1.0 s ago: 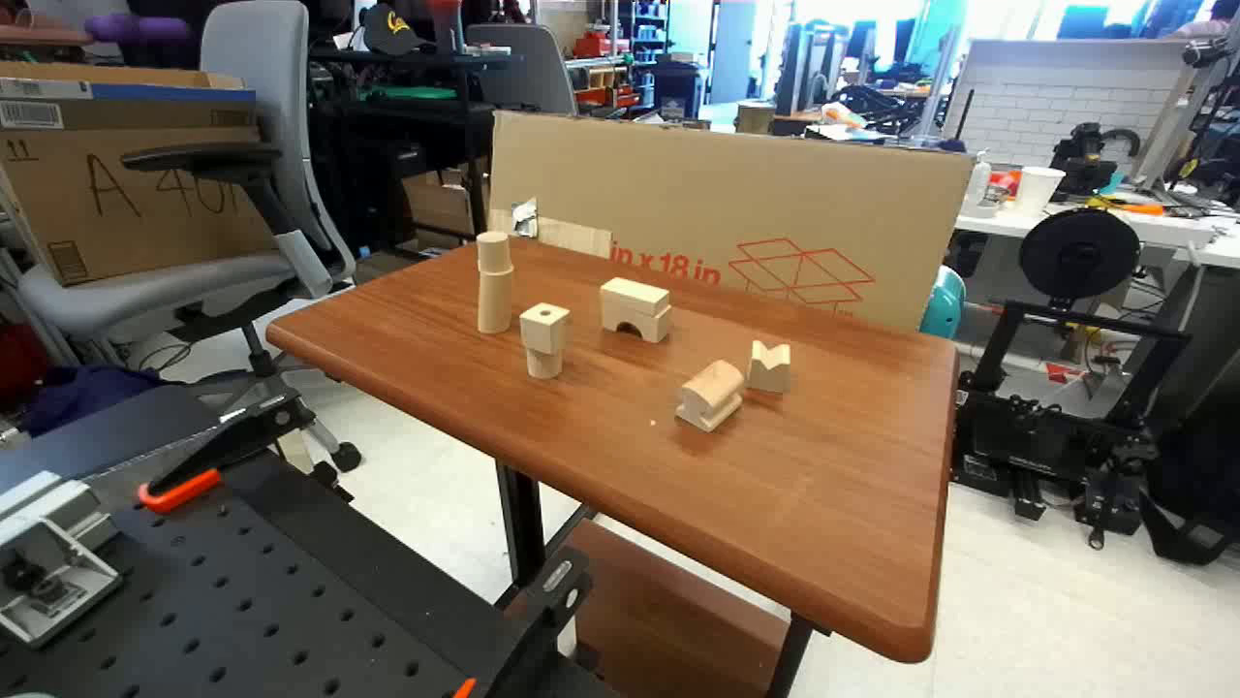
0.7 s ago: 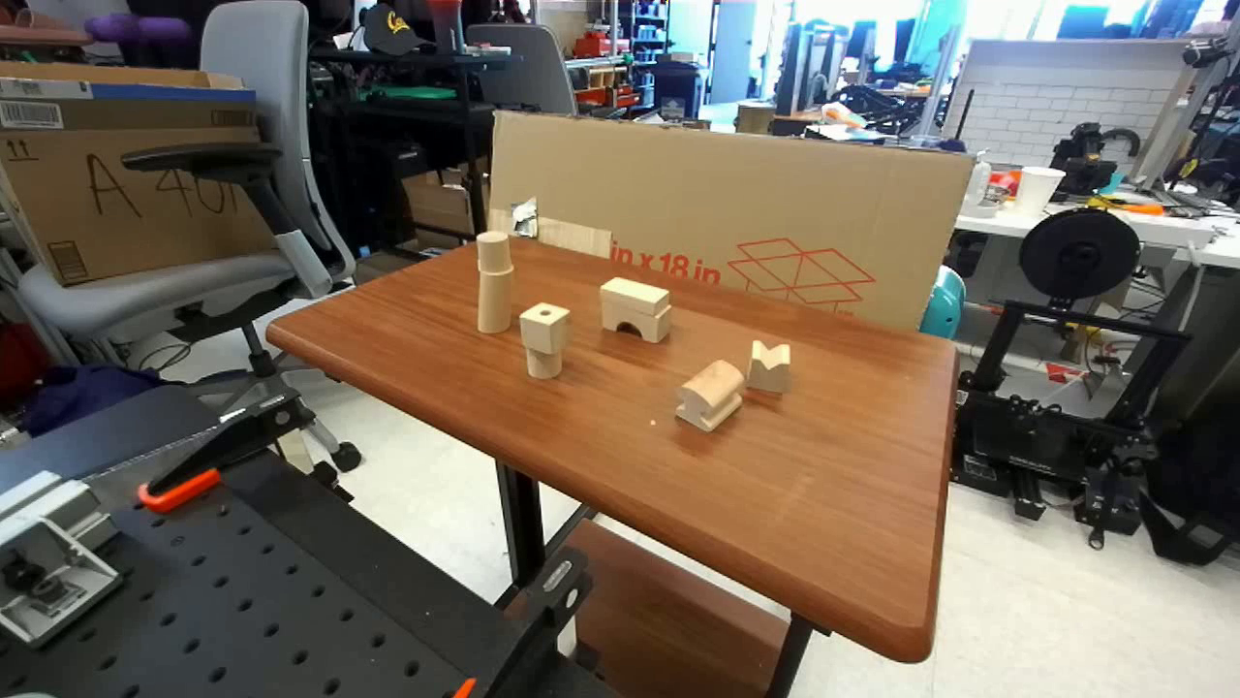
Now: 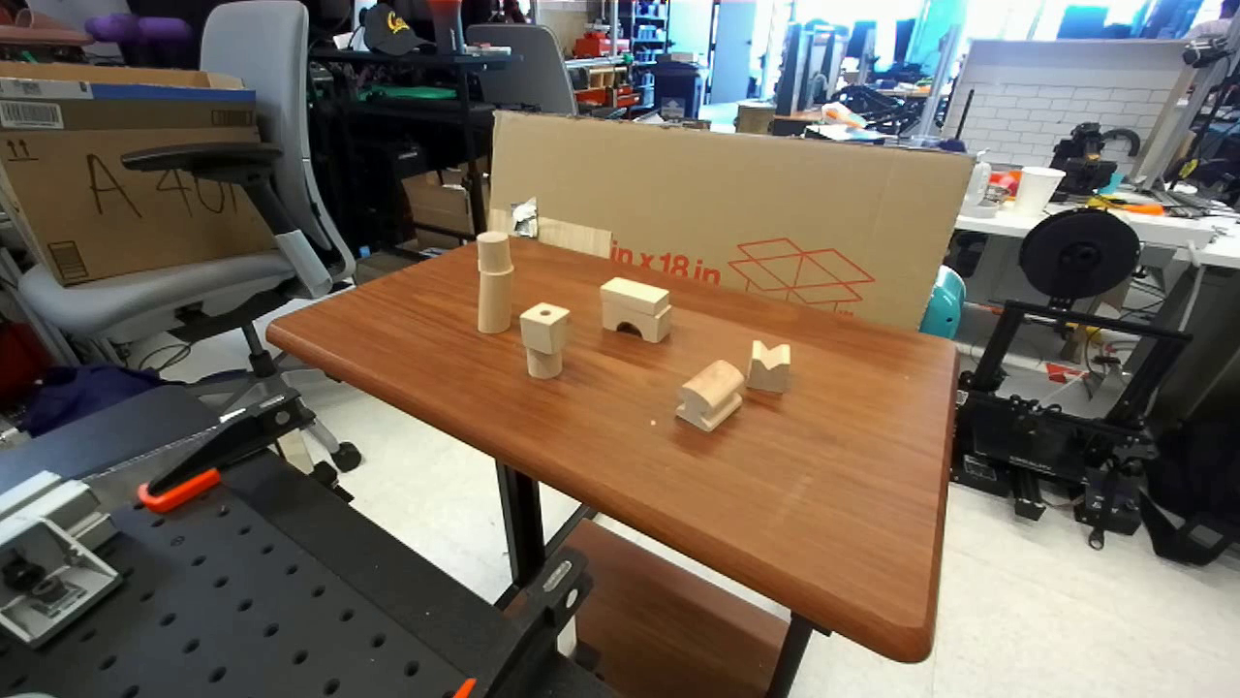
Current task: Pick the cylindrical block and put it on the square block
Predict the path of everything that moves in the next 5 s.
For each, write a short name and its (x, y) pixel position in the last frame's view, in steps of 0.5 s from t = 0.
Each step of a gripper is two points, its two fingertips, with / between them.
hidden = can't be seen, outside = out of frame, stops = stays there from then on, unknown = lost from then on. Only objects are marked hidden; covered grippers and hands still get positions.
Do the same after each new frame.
short wooden cylinder block: (492, 252) (492, 252) (492, 252) (492, 252) (492, 252) (492, 252) (492, 252) (498, 224) (519, 198) (544, 232) (538, 261)
gripper: outside outside (485, 86)/(393, 63) (528, 178)/(445, 164) (539, 229)/(463, 216) (530, 251)/(461, 237) (507, 263)/(479, 256) (515, 252)/(492, 247) (530, 203)/(507, 197) (561, 250)/(538, 240) (550, 282)/(528, 271)

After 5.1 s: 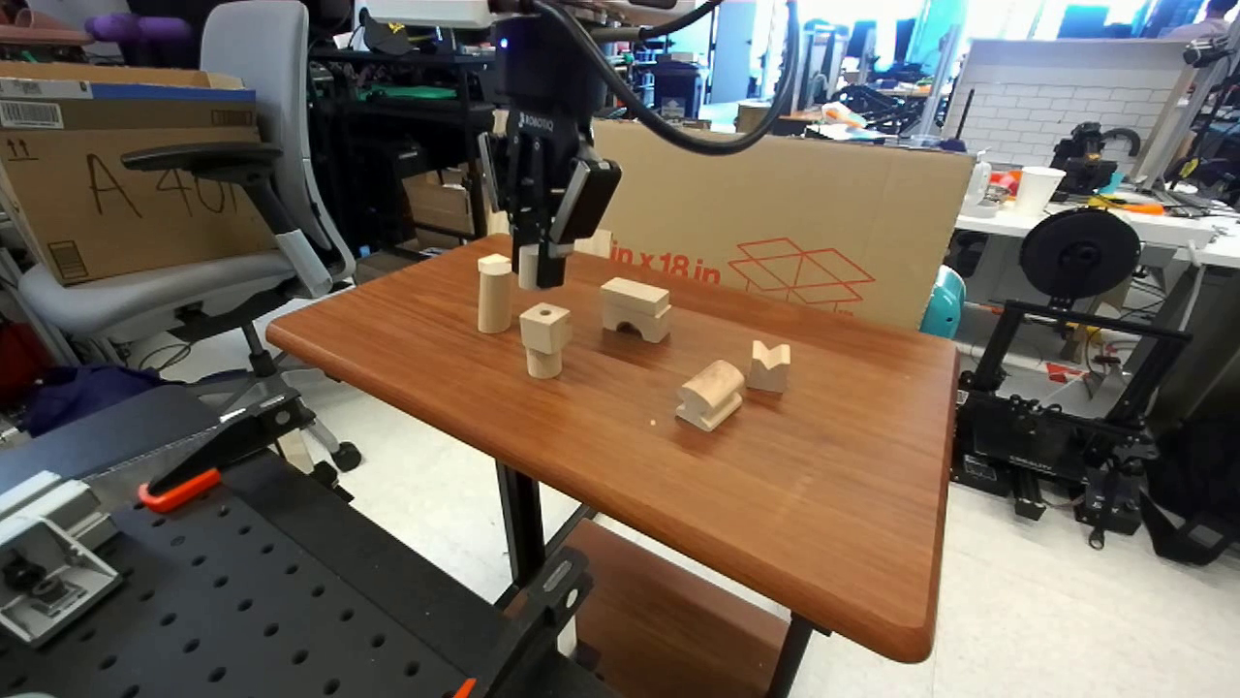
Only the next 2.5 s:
short wooden cylinder block: (535, 268) (533, 271) (535, 277) (539, 285) (545, 293) (546, 297)
gripper: (547, 285)/(526, 274) (546, 289)/(525, 277) (543, 292)/(522, 280) (550, 302)/(529, 290) (569, 311)/(530, 293) (590, 260)/(521, 234)

